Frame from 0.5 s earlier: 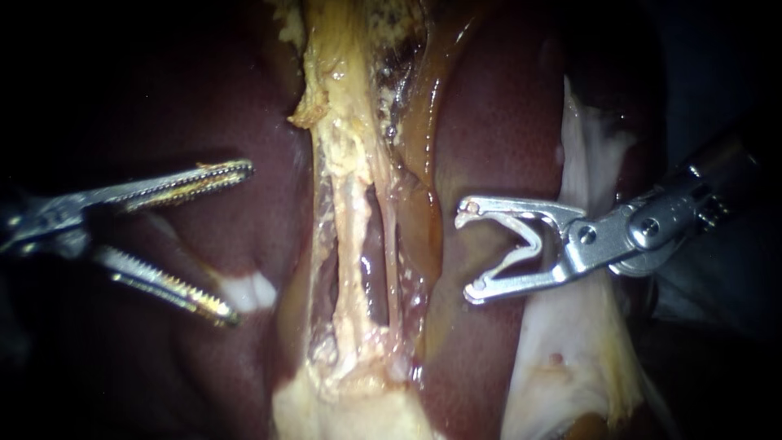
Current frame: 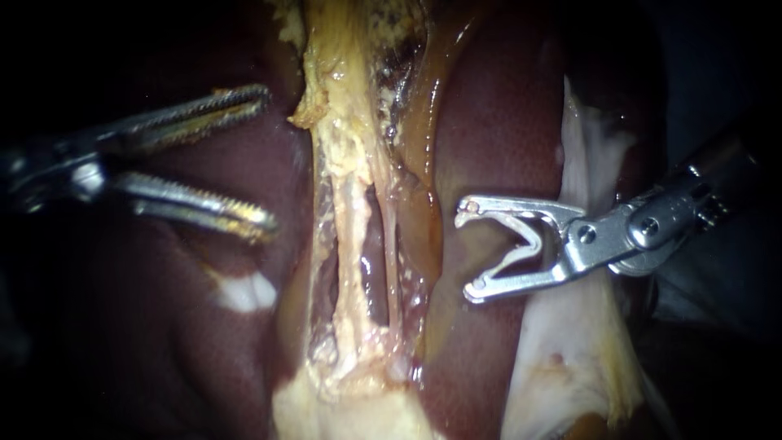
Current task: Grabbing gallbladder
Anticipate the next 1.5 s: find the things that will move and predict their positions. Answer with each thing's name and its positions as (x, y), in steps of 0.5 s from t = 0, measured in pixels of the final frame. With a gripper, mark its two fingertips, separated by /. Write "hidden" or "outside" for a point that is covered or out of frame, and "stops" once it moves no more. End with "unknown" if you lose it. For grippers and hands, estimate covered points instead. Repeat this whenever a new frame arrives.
left gripper: (269, 94)/(274, 231) (319, 48)/(349, 159) (315, 31)/(346, 133) (325, 44)/(348, 125)

